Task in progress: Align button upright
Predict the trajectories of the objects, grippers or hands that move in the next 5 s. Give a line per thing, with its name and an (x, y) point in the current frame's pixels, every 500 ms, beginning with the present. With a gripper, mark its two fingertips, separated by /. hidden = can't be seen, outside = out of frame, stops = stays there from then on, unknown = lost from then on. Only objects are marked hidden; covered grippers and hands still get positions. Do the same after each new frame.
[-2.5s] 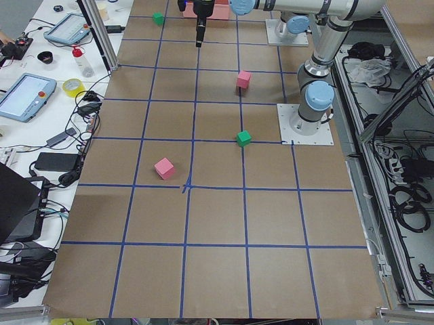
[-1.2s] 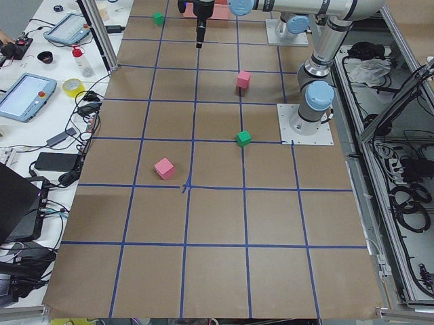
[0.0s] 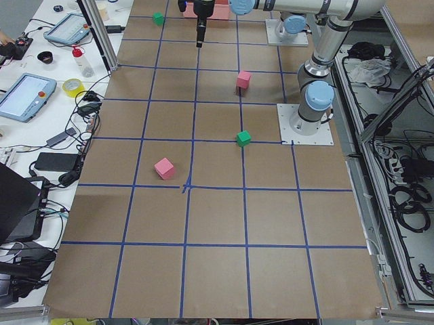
robot's right gripper: outside outside outside (205, 2)/outside (205, 8)/outside (207, 12)/(209, 4) (208, 11)/(209, 7) outside outside (187, 15)/(187, 11) (183, 50)/(184, 46)

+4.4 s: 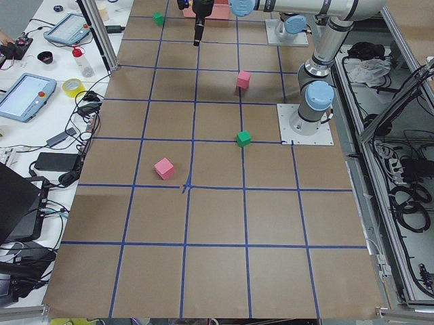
yellow-capped black push button: hidden (182, 49) (182, 54) (183, 62) (183, 69) stops
robot's left gripper: (196, 47)/(197, 33) (196, 47)/(197, 33) (196, 47)/(197, 33) (196, 47)/(197, 34) (197, 50)/(198, 37) (200, 50)/(199, 37) (202, 50)/(201, 37) (204, 52)/(203, 40) (209, 60)/(209, 47) stops
robot's right gripper: (188, 8)/(189, 4) (183, 44)/(184, 41) (184, 65)/(185, 61) (184, 73)/(186, 69) (183, 73)/(186, 65) (184, 56)/(185, 46) (188, 29)/(188, 19) (196, 4)/outside (198, 1)/outside outside outside

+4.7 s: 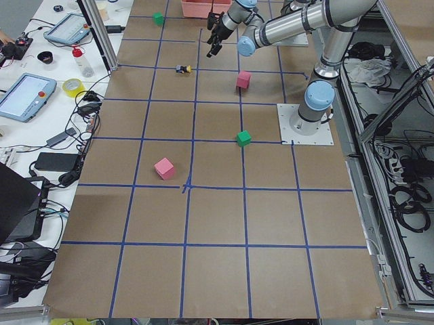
yellow-capped black push button: (183, 69) (183, 69) (183, 69) (183, 69) (183, 69) (183, 69) (183, 69) (182, 67) (181, 64) (182, 58) (188, 56)
robot's left gripper: (208, 57)/(208, 45) (206, 60)/(207, 48) (200, 67)/(201, 55) (192, 71)/(193, 60) (187, 75)/(188, 64) (185, 76)/(187, 66) (185, 76)/(187, 68) (185, 73)/(186, 68) (183, 68)/(184, 63) (184, 61)/(185, 56) (192, 58)/(193, 53)

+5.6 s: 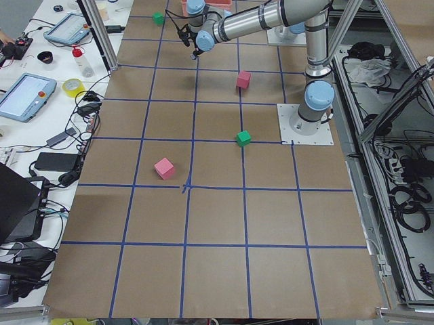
yellow-capped black push button: (195, 54) (198, 58) hidden hidden hidden hidden (197, 64) stops
robot's left gripper: (200, 54)/(197, 49) (203, 56)/(197, 52) (200, 55)/(194, 53) (203, 58)/(197, 56) (206, 60)/(193, 54) (199, 59)/(185, 49) (198, 68)/(193, 54) (197, 57)/(198, 45) (201, 38)/(203, 25) stops

